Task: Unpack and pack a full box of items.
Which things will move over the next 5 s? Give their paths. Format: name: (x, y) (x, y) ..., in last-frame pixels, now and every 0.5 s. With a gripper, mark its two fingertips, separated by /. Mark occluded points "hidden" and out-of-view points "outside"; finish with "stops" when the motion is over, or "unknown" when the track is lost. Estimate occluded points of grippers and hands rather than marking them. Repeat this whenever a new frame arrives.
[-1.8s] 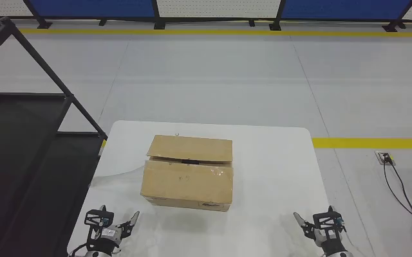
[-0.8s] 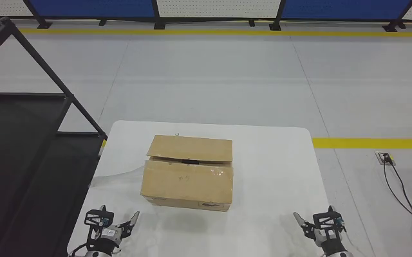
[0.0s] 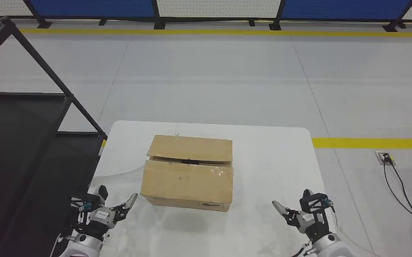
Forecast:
cardboard box: (189, 172) (189, 172) (189, 172) (189, 172) (189, 173) (188, 175) (187, 181) (187, 184) stops
left gripper: (102, 186)/(137, 193) (98, 170)/(132, 170) (101, 167)/(135, 168) (103, 166)/(135, 168) (103, 166)/(135, 168) (109, 165)/(139, 171) (118, 172)/(146, 184) (126, 188)/(149, 209) (128, 191)/(151, 213) stops
right gripper: (273, 201)/(306, 190) (252, 186)/(277, 174) (243, 179)/(262, 168) (234, 177)/(246, 165) (230, 193)/(232, 174) (232, 225)/(227, 196) (233, 238)/(230, 207) (229, 215)/(228, 194) (226, 187)/(227, 182) (223, 162)/(225, 170) (219, 147)/(222, 157)

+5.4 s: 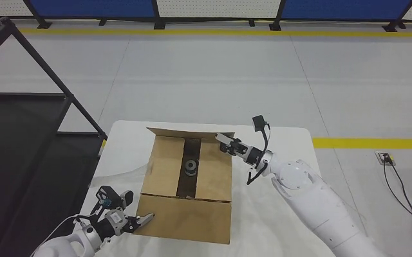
left gripper: (131, 192)/(154, 215) (133, 195)/(156, 218) (132, 195)/(156, 216) (114, 185)/(142, 196) (102, 181)/(135, 182) (115, 181)/(145, 188) (107, 181)/(140, 185) (110, 185)/(144, 194) (120, 181)/(154, 192) (121, 178)/(155, 188) (106, 179)/(142, 185)
right gripper: (216, 135)/(220, 146) (209, 127)/(216, 137) (204, 120)/(213, 130) (205, 118)/(213, 129) (204, 117)/(209, 128) (197, 127)/(203, 136) (178, 154)/(187, 158) (167, 155)/(180, 159) (160, 153)/(170, 159) (156, 154)/(164, 160) (161, 152)/(168, 159)

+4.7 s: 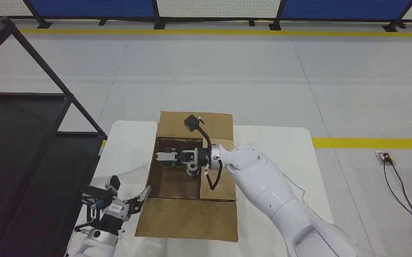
left gripper: (115, 177)/(150, 186) (100, 180)/(136, 184) (94, 184)/(130, 184) (95, 184)/(130, 184) (92, 182)/(128, 182) (88, 181)/(128, 183) (139, 179)/(174, 194) (169, 177)/(199, 196) (191, 176)/(218, 190) (207, 173)/(234, 191) (226, 165)/(258, 184)
right gripper: (156, 156)/(164, 161) (165, 150)/(171, 157) (169, 147)/(174, 154) (172, 145)/(176, 152) (173, 143)/(178, 150) (182, 140)/(186, 137) (216, 142)/(214, 137) (235, 143)/(229, 136) (252, 149)/(245, 139) (268, 152)/(261, 141) (295, 151)/(286, 139)

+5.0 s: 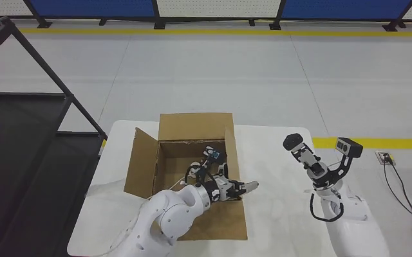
cardboard box: (192, 177) (199, 173) (201, 176) (200, 179) (200, 179) (200, 179) (196, 180) (191, 181) stops
silver flanged metal part: (195, 170) (197, 168) (197, 172) (197, 175) (197, 175) (197, 175) (195, 175) (190, 176) stops
small metal cylinder: (205, 165) (207, 164) (210, 163) hidden (207, 170) (207, 170) (206, 171) (201, 173) (199, 173) (199, 173) hidden
left gripper: (226, 165)/(258, 184) (246, 173)/(276, 191) (249, 171)/(279, 190) (228, 166)/(260, 183) (194, 171)/(227, 185) (165, 181)/(199, 192) (144, 186)/(178, 194) (128, 187)/(162, 192) (121, 194)/(155, 200) (122, 198)/(155, 207) (97, 200)/(131, 204)
right gripper: (295, 151)/(286, 139) (297, 154)/(289, 144) (291, 154)/(284, 145) (278, 153)/(273, 145) (263, 152)/(266, 147) (251, 158)/(259, 153) (240, 168)/(250, 162) (232, 174)/(241, 165) (223, 163)/(233, 151) (207, 163)/(223, 145) (188, 174)/(208, 155)

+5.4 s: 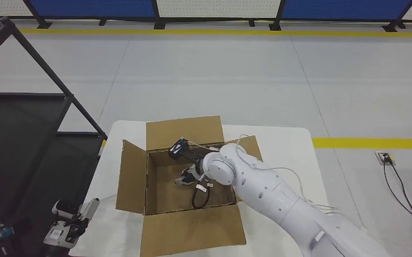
silver flanged metal part: (187, 177) (187, 177) (187, 177) (185, 175) (180, 165) (183, 169) (186, 172) (238, 167) (291, 165) (297, 182) (297, 183)
left gripper: (62, 202)/(99, 199) (63, 200)/(99, 199) (62, 202)/(99, 200) (66, 199)/(102, 198) (87, 190)/(121, 192) (85, 188)/(119, 190) (83, 188)/(118, 188) (84, 186)/(118, 187) (84, 184)/(118, 185) (84, 184)/(118, 185) (81, 185)/(115, 185)
right gripper: (175, 182)/(194, 164) (175, 184)/(194, 168) (183, 182)/(192, 172) (182, 178)/(190, 170) (176, 168)/(184, 161) (180, 173)/(188, 165) (182, 176)/(191, 168) (234, 171)/(243, 163) (287, 169)/(296, 162) (292, 182)/(304, 178) (284, 173)/(307, 170)

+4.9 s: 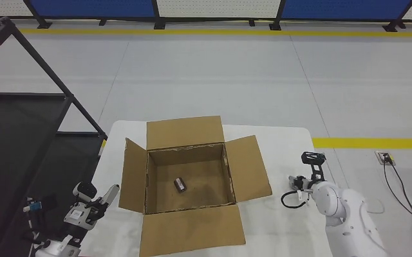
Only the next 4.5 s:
small metal cylinder: (180, 184) (180, 184) (180, 184) (180, 184) (180, 184) (180, 184) hidden hidden (182, 182) (176, 176)
left gripper: (84, 184)/(118, 185) (68, 188)/(104, 184) (51, 200)/(84, 193) (58, 201)/(91, 194) (56, 200)/(88, 192) (52, 200)/(85, 190) stops
right gripper: (289, 179)/(309, 177) (263, 152)/(300, 144) (185, 174)/(216, 155) (173, 185)/(195, 158) (172, 189)/(194, 163) (172, 191)/(190, 171) (176, 192)/(189, 177) (178, 189)/(188, 178) (180, 187)/(188, 179) (175, 181)/(183, 173)

